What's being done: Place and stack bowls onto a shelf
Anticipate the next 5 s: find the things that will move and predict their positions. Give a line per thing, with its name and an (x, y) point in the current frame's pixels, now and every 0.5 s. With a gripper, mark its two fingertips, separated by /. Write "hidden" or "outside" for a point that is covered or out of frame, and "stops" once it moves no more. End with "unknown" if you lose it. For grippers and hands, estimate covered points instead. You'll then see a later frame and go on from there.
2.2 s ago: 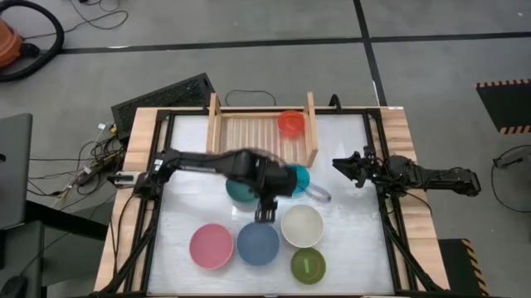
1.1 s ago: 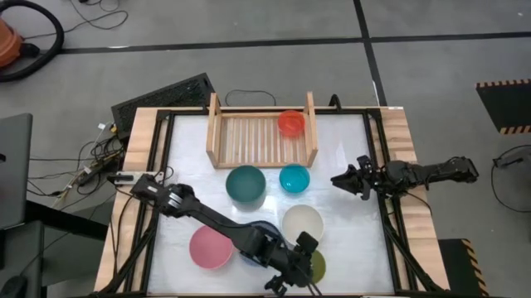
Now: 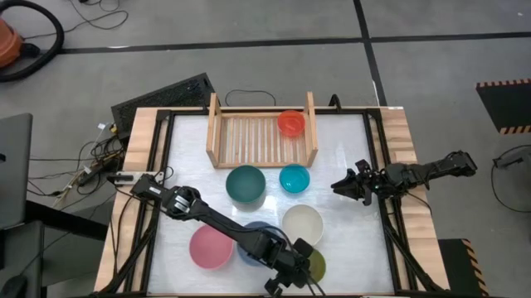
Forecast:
small lime green bowl: (308, 266) (308, 266) (308, 266) (307, 264) (305, 259) (304, 257) stops
large cream bowl: (303, 226) (303, 226) (303, 226) (302, 224) (300, 219) (300, 219) stops
robot's left gripper: (303, 274)/(299, 280) (303, 275)/(298, 281) (301, 273)/(295, 280) (298, 274)/(297, 275) (295, 273)/(295, 273) (298, 264)/(298, 265) (302, 268)/(297, 276) (300, 268)/(295, 276) (297, 273)/(296, 273) (297, 268)/(296, 271) (297, 264)/(295, 268)

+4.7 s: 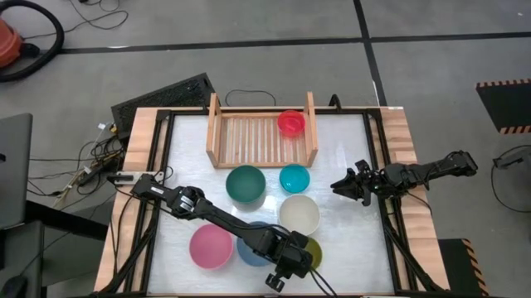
small lime green bowl: (304, 254) (304, 253) (301, 248) (303, 238) (304, 222) (301, 207) (299, 167) (292, 123) (290, 113) stops
small magenta bowl: hidden hidden hidden hidden hidden (300, 243) (308, 252) stops
robot's left gripper: (297, 266)/(295, 271) (295, 267)/(295, 268) (295, 266)/(295, 266) (299, 256)/(299, 256) (306, 247)/(306, 247) (302, 223)/(302, 223) (302, 185)/(302, 185) (295, 132)/(295, 132) (291, 113)/(291, 113) (295, 121)/(295, 121) (295, 125)/(295, 125)
robot's right gripper: (333, 190)/(331, 186) (333, 190)/(331, 185) (333, 190)/(331, 185) (333, 190)/(331, 185) (333, 190)/(331, 186) (333, 190)/(331, 186) (333, 190)/(331, 186) (333, 188)/(331, 184) (331, 175)/(330, 172) (331, 167)/(331, 164) (331, 166)/(331, 164)

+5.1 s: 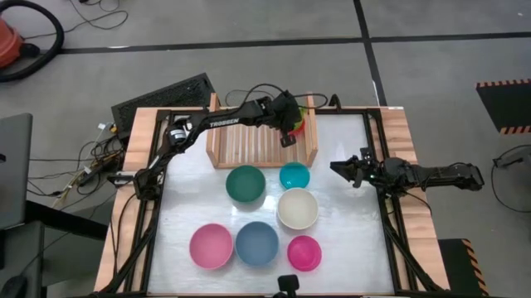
small turquoise bowl: (295, 176) (295, 176) (295, 176) (295, 176) (295, 176) (295, 176) (295, 176) (295, 176) (293, 177) (290, 177) (295, 154)
robot's left gripper: (295, 126)/(295, 126) (296, 131)/(296, 131) (297, 126)/(297, 133) (300, 123)/(302, 133) (292, 162)/(293, 172) (287, 168)/(289, 177) (292, 149)/(296, 158) (288, 154)/(291, 164) (283, 162)/(286, 171) (289, 167)/(289, 167) (290, 138)/(290, 138)

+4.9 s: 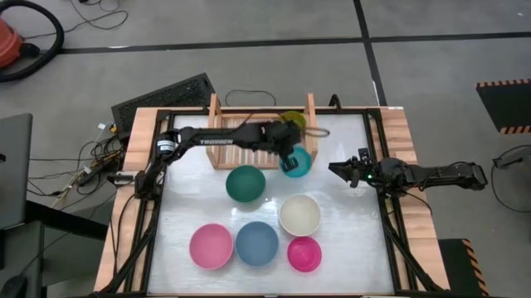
small turquoise bowl: (295, 162) (292, 123) (291, 113) (292, 119) (293, 119) (292, 124) stops
robot's left gripper: (292, 148)/(292, 148) (278, 105)/(278, 105) (283, 104)/(283, 104) (283, 106)/(283, 106) (285, 112)/(285, 112) (283, 113)/(287, 115) (285, 109)/(291, 115) (298, 146)/(297, 158) (306, 222)/(304, 238) (322, 258)/(318, 272) (311, 264)/(308, 277)
robot's right gripper: (329, 167)/(329, 164) (329, 166)/(330, 164) (330, 162)/(331, 160) (330, 158)/(331, 156) (330, 158)/(332, 156) (330, 158)/(332, 156) (330, 158)/(331, 156) (329, 165)/(330, 162) (329, 177)/(328, 174) (328, 183)/(328, 179) (328, 184)/(328, 180)

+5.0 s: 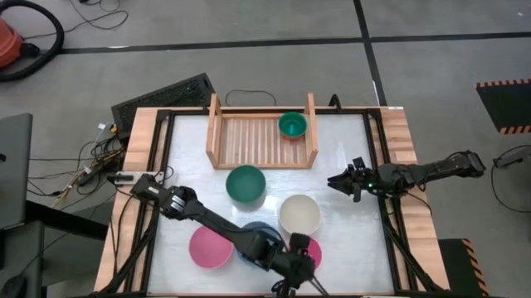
small magenta bowl: (304, 254) (304, 254) (301, 255) (300, 204) (298, 154) (290, 114) (282, 104) (288, 112) (291, 117) (293, 121) (292, 122)
robot's left gripper: (311, 264)/(308, 277) (306, 267)/(304, 279) (298, 266)/(297, 273) (304, 268)/(304, 268) (304, 206)/(304, 206) (293, 116)/(293, 116) (287, 120)/(287, 120) (295, 127)/(295, 127) (294, 129)/(294, 129) (296, 135)/(296, 135) (298, 130)/(297, 135)
robot's right gripper: (328, 184)/(328, 180) (328, 184)/(328, 180) (328, 184)/(328, 180) (328, 184)/(328, 180) (328, 184)/(328, 180) (328, 184)/(328, 179) (328, 175)/(329, 172) (328, 169)/(329, 166) stops

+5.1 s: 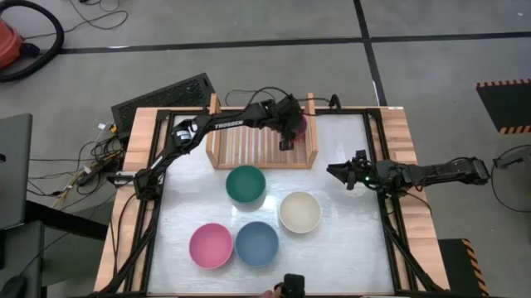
large dark green bowl: (246, 184) (246, 184) (246, 184) (246, 184) (246, 184) (246, 184) (246, 184) (246, 184) (246, 188) (262, 175) (258, 119)
robot's left gripper: (296, 127)/(296, 134) (294, 118)/(294, 127) (290, 142)/(289, 146) (290, 133)/(290, 134) (287, 132)/(287, 134) (247, 143)/(245, 149) (241, 165)/(238, 174) (244, 163)/(243, 173) (244, 170)/(244, 172) (255, 158)/(255, 158) (244, 111)/(244, 111)

